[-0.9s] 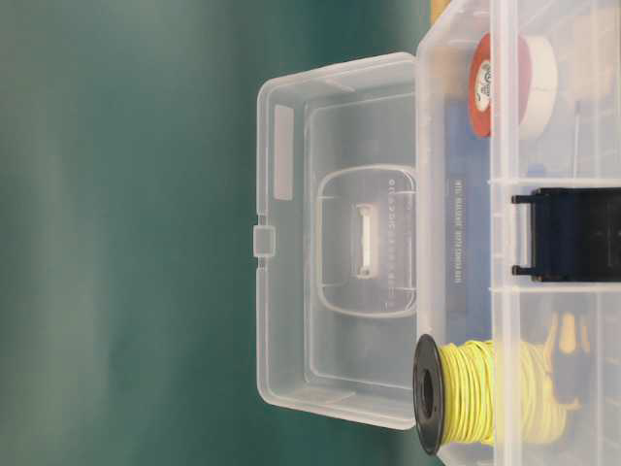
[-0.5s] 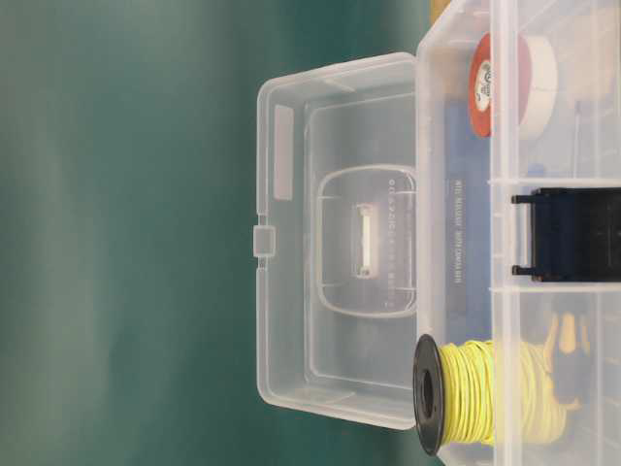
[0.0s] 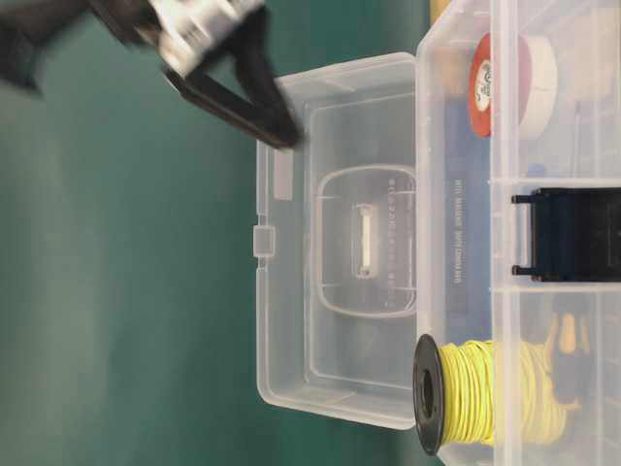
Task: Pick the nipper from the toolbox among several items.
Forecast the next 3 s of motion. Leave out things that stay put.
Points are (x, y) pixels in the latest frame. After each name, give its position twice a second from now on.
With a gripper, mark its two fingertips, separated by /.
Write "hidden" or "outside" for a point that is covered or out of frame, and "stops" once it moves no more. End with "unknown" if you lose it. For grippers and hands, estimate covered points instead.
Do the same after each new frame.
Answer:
blue-handled nipper pliers: (550, 249) (550, 249) (550, 249) (515, 247) (327, 241) (456, 225) hidden
black robot gripper: (297, 145)/(290, 142) (470, 221)/(464, 216) (556, 234)/(538, 229) (516, 231)/(507, 227) (322, 217)/(317, 212) (440, 214)/(430, 201) outside

